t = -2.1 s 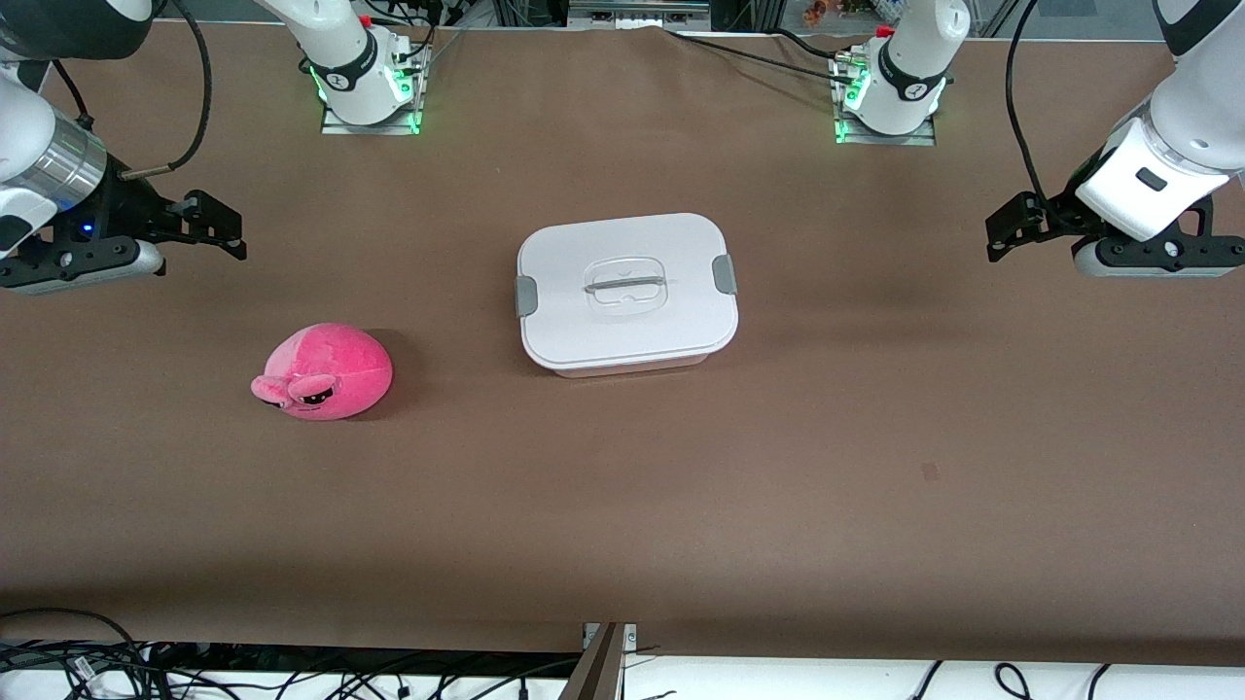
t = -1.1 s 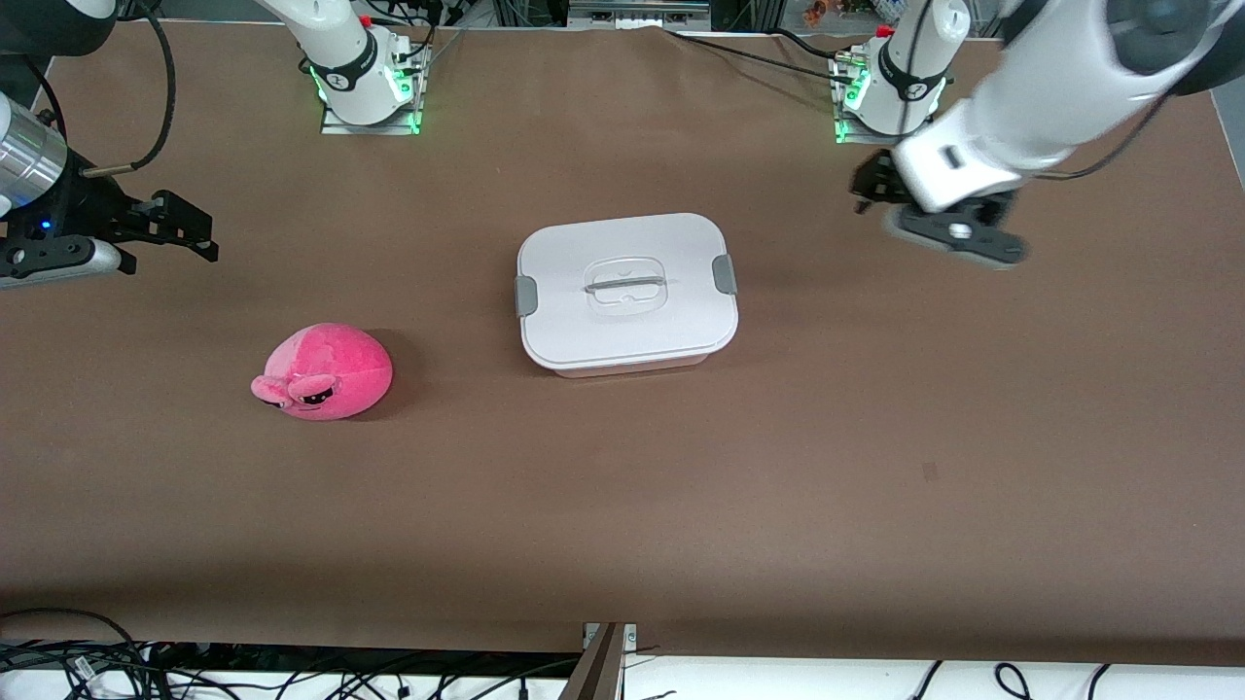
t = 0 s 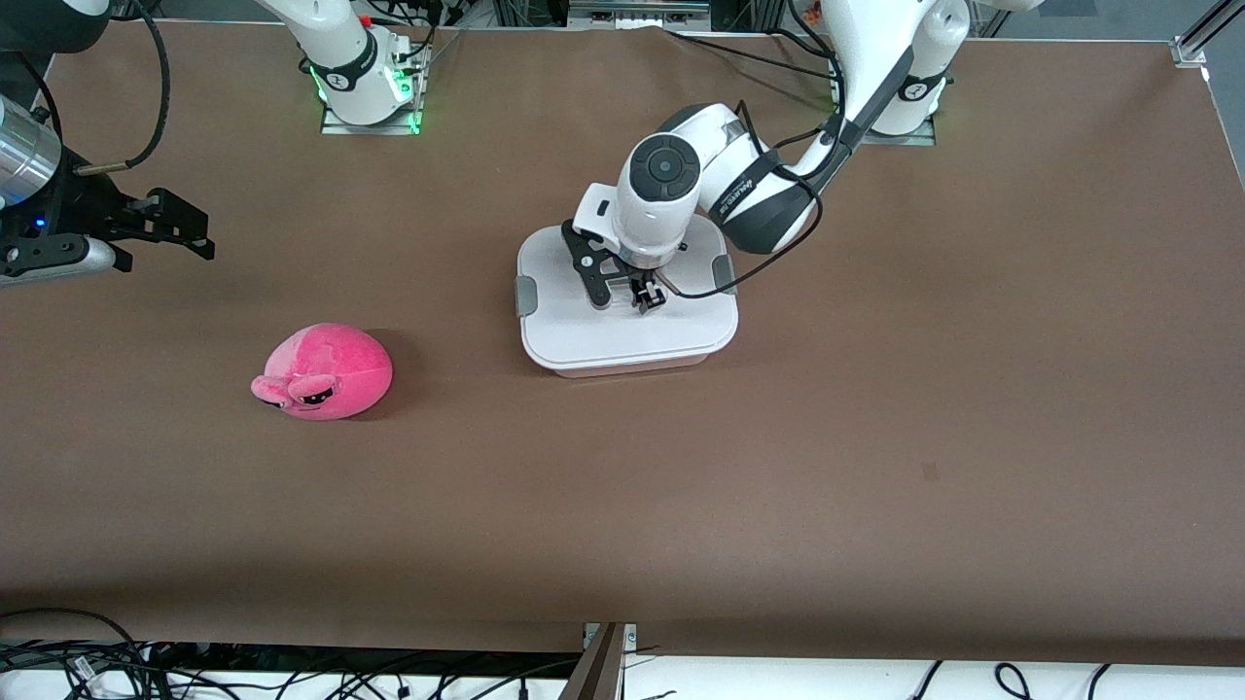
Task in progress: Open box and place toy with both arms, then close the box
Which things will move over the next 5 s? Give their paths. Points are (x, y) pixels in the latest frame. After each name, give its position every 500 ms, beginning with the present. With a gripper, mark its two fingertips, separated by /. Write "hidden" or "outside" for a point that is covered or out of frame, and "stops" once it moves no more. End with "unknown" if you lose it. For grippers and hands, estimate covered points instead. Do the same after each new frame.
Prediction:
white box lid with grey latches: (626, 290) (626, 293) (632, 260) (782, 241) (940, 267) (992, 285) stops
pink plush toy: (325, 371) (325, 371) (325, 371) (327, 371) (329, 370) (331, 371) (362, 357) (449, 315) (559, 264) (578, 288) (593, 301)
robot's left gripper: (620, 266)/(638, 304) (622, 283)/(624, 288) (625, 246)/(626, 250) (769, 218)/(772, 222) (965, 269)/(968, 273) (983, 279)/(986, 284) stops
robot's right gripper: (132, 264)/(208, 253) (139, 262)/(214, 250) (213, 326)/(276, 315) (266, 360)/(321, 351) (293, 359)/(318, 354) (304, 361)/(311, 359) (315, 350)/(320, 348) (433, 301)/(435, 296) (555, 237)/(556, 233) (573, 268)/(573, 263) (587, 306)/(587, 298)

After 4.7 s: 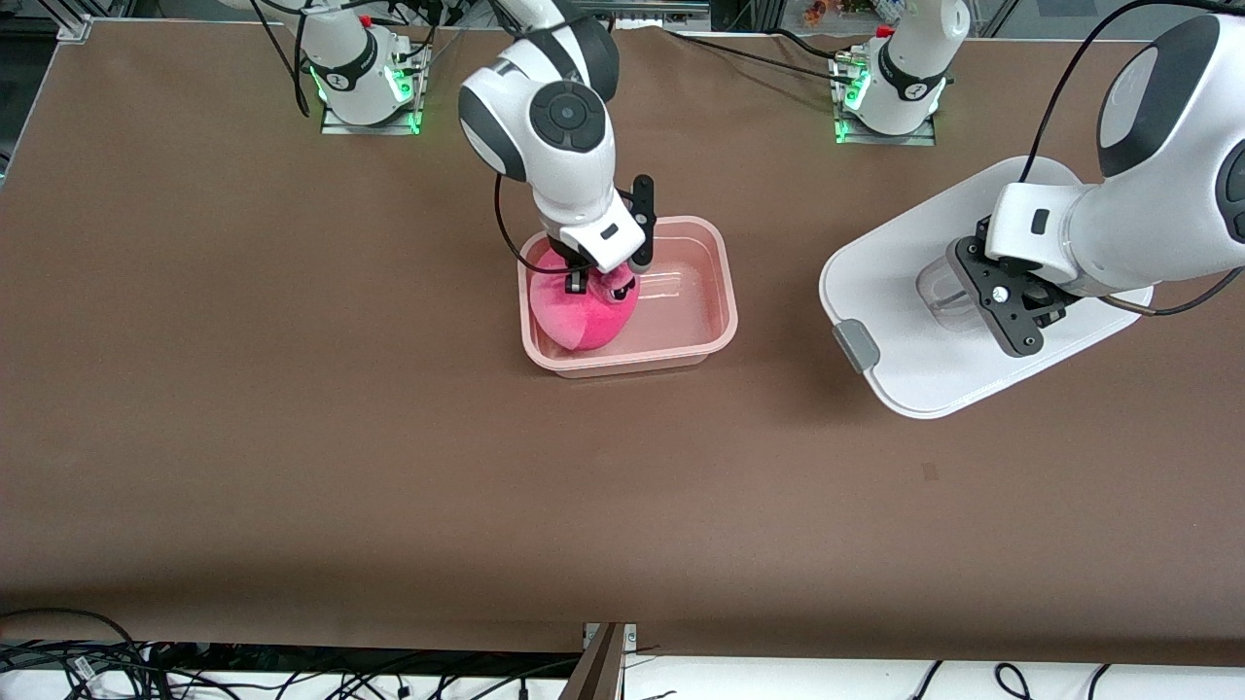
white box lid with grey latches: (986, 288) (985, 287) (983, 286) (977, 285) (934, 275) (814, 276) (672, 286) (622, 290) stops
pink plush toy: (582, 297) (598, 303) (614, 308) (626, 309) (635, 308) (645, 307) hidden hidden hidden hidden hidden
robot's left gripper: (980, 280)/(983, 285) (980, 280)/(983, 285) (979, 280)/(982, 284) (975, 279)/(978, 284) (934, 270)/(937, 274) (810, 263)/(811, 268) (654, 285)/(655, 290) (615, 277)/(616, 281) (618, 283)/(619, 287) stops
robot's right gripper: (579, 278)/(580, 274) (591, 317)/(591, 299) (618, 335)/(621, 287) (630, 341)/(638, 293) (608, 332)/(628, 279) (450, 347)/(495, 292) (254, 324)/(314, 276) (176, 281)/(250, 254) (165, 241)/(244, 220) (154, 233)/(232, 215) (122, 237)/(199, 224)

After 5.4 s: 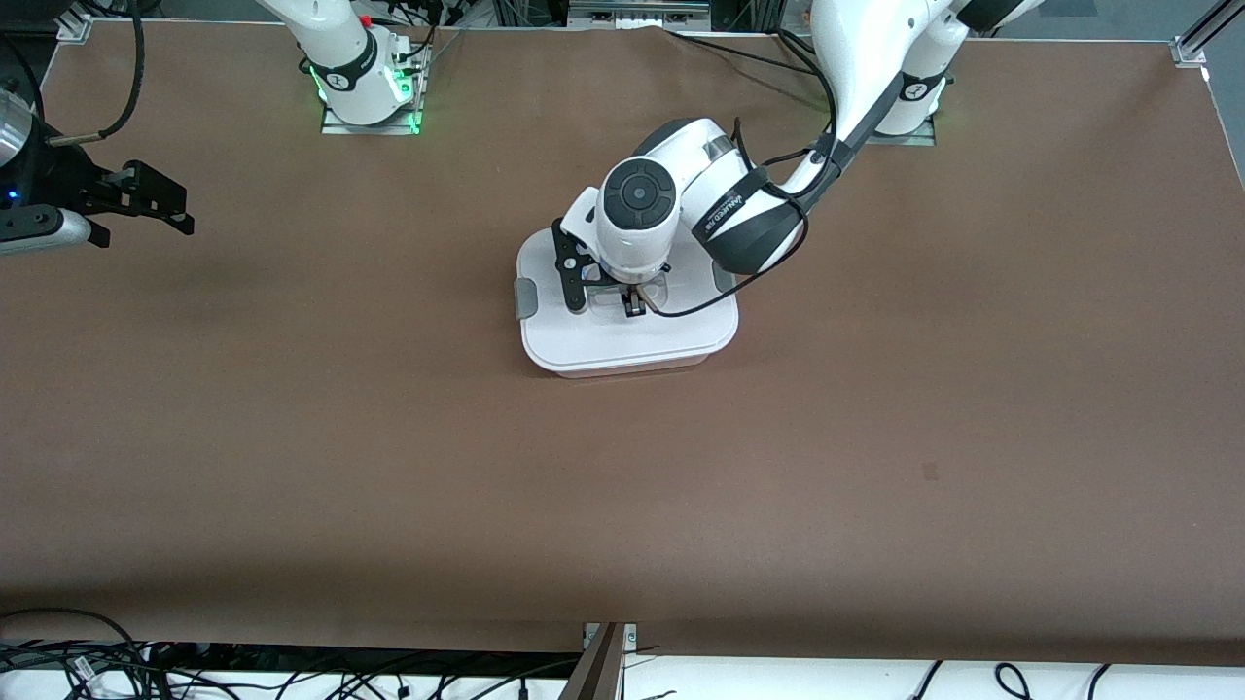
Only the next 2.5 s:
robot's left gripper: (625, 287)/(625, 291) (629, 284)/(632, 296) (652, 216)/(677, 266) (826, 212)/(892, 252) (976, 246)/(1057, 275) (1001, 259)/(1079, 269)

